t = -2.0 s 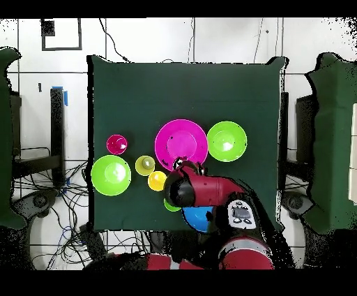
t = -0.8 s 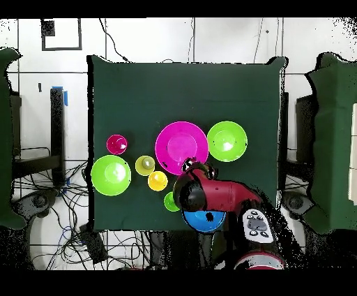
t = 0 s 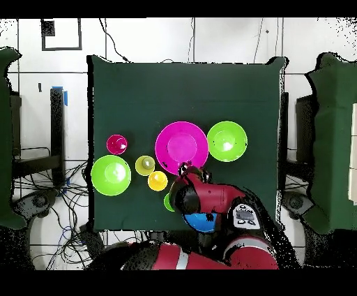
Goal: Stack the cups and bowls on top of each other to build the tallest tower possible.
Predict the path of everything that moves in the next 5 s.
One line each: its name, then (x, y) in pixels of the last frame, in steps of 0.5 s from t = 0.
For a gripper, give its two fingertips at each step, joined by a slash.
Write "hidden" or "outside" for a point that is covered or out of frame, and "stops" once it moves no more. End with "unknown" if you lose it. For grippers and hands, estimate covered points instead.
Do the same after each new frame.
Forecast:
large magenta bowl: (182, 148) (182, 149) (182, 155) (182, 157) (179, 154) (178, 147) (177, 144) (178, 150) (179, 151) (181, 148) (181, 161)
gripper: (192, 162)/(201, 166) (191, 165)/(200, 169) (191, 166)/(200, 169) (192, 164)/(201, 167) (194, 161)/(199, 163) (194, 157)/(196, 158) (197, 153)/(197, 153) (201, 157)/(201, 157) (205, 155)/(205, 155) (207, 152)/(207, 152) (208, 166)/(208, 166)

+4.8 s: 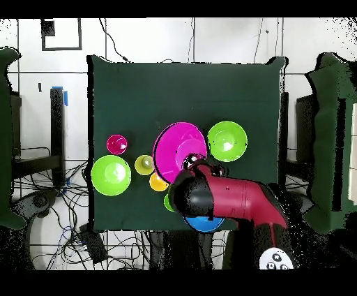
large magenta bowl: (180, 154) (181, 173) (187, 183) (194, 190) (195, 194) (184, 199) (174, 201) (172, 198) (173, 198) (178, 198) (187, 200)
gripper: (207, 157)/(207, 157) (209, 179)/(209, 179) (215, 192)/(215, 192) (221, 197)/(221, 197) (224, 198)/(224, 198) (215, 206)/(215, 206) (202, 210)/(202, 210) (203, 204)/(203, 204) (203, 202)/(203, 202) (207, 204)/(207, 204) (216, 208)/(216, 208)

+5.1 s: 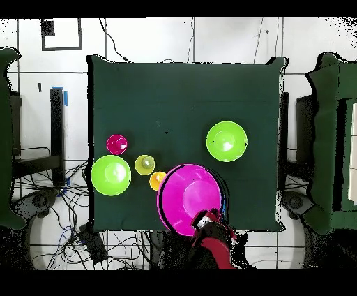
large magenta bowl: (189, 200) (190, 201) (184, 202) (182, 205) (184, 207) (183, 214) (182, 216) (188, 201) (195, 192) (199, 186) (199, 184)
gripper: (219, 210)/(219, 210) (219, 209)/(219, 209) (212, 207)/(212, 207) (210, 210)/(210, 210) (211, 212)/(211, 212) (210, 218)/(210, 218) (208, 220)/(208, 220) (218, 203)/(218, 203) (226, 194)/(226, 194) (229, 190)/(229, 190) (231, 188)/(231, 188)

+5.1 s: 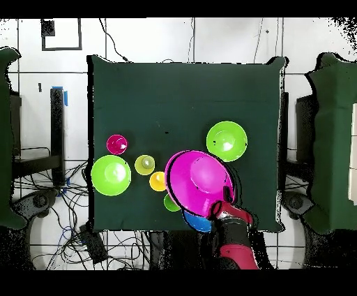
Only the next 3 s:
gripper: (230, 187)/(230, 187) (224, 186)/(224, 186) (226, 185)/(226, 185) (229, 185)/(229, 185) (233, 185)/(233, 185) (235, 186)/(235, 186) (238, 186)/(238, 186)

